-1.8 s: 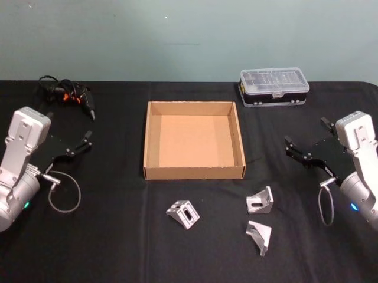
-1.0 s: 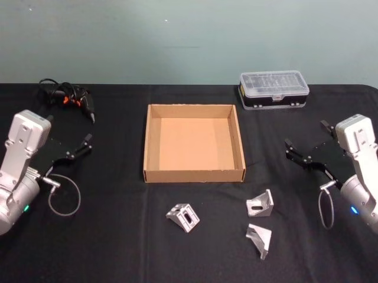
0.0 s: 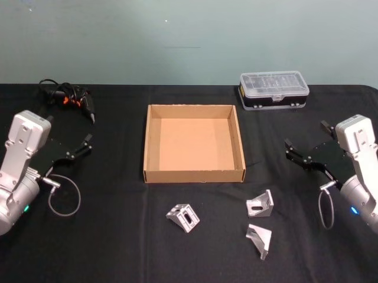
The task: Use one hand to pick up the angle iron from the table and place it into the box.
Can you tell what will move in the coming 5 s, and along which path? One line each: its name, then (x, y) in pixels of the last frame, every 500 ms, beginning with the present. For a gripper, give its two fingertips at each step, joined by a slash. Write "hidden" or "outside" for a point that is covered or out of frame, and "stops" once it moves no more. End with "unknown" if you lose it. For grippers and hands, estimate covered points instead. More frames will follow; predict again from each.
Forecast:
robot's right gripper: (289, 140)/(322, 123) (287, 136)/(321, 117) (285, 165)/(307, 138) (276, 209)/(286, 173) (266, 211)/(276, 178) (261, 214)/(271, 182) (260, 215)/(270, 184) (257, 215)/(266, 183) (257, 214)/(266, 184) (259, 207)/(264, 190) (259, 206)/(264, 191)

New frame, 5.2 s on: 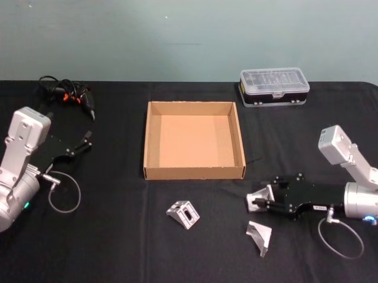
silver angle bracket: (262, 199) (241, 162) (221, 129) (208, 121) (204, 126) (205, 131) (205, 133) (204, 135) stops
robot's right gripper: (259, 202)/(264, 188) (244, 167)/(251, 153) (218, 124)/(227, 114) (200, 114)/(210, 106) (200, 127)/(210, 119) (199, 129)/(209, 121) (198, 130)/(210, 120) (193, 134)/(216, 116) (194, 133)/(216, 115) (203, 133)/(225, 113) (224, 156)/(248, 134)

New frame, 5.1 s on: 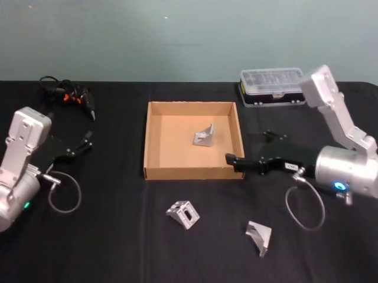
silver angle bracket: (260, 237) (260, 237) (260, 237) (260, 237) (260, 237) (260, 237) (260, 237) (260, 237) (257, 234) (253, 216) (236, 163)
robot's right gripper: (228, 159)/(252, 137) (251, 203)/(270, 173) (258, 246)/(275, 212) (261, 252)/(279, 219) (256, 253)/(274, 220) (253, 256)/(271, 223) (252, 258)/(271, 227) (253, 257)/(269, 228) (256, 250)/(266, 233) (253, 230)/(264, 213) (231, 169)/(244, 154)

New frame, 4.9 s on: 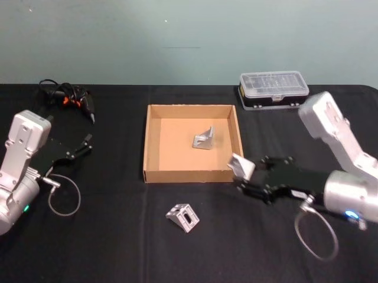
silver angle bracket: (242, 168) (215, 144) (197, 140) (189, 138) (187, 139) (190, 147) (191, 154) stops
robot's right gripper: (237, 177)/(250, 162) (211, 153)/(223, 139) (190, 149)/(202, 137) (183, 149)/(195, 137) (182, 149)/(194, 137) (181, 150)/(196, 136) (178, 154)/(200, 132) (181, 151)/(203, 129) (191, 160)/(214, 136) (193, 191)/(219, 165) (179, 220)/(204, 191)

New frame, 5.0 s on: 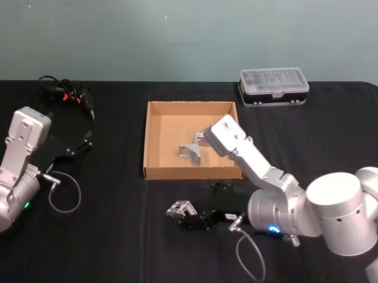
silver angle bracket: (184, 215) (184, 215) (184, 215) (184, 215) (184, 215) (184, 215) (183, 210) (185, 202) (192, 179) (199, 153) (201, 132)
robot's right gripper: (179, 220)/(204, 191) (169, 218)/(194, 190) (167, 224)/(192, 196) (166, 225)/(190, 198) (165, 222)/(189, 195) (166, 221)/(187, 197) (171, 215)/(182, 202) (172, 210)/(183, 198) (178, 183)/(189, 170) (189, 153)/(201, 142) (192, 132)/(204, 122)

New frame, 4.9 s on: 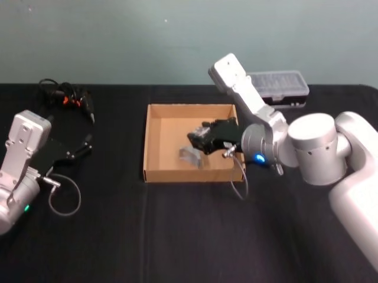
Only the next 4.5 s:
silver angle bracket: (203, 135) (196, 121) (189, 119) (189, 121) (189, 126) (188, 134) stops
robot's right gripper: (192, 135)/(204, 125) (187, 121)/(198, 112) (178, 121)/(190, 112) (180, 124)/(191, 116) (177, 126)/(192, 114) (173, 130)/(197, 110) (176, 127)/(200, 107) (194, 141)/(222, 120) (209, 149)/(239, 128) (211, 149)/(242, 128)

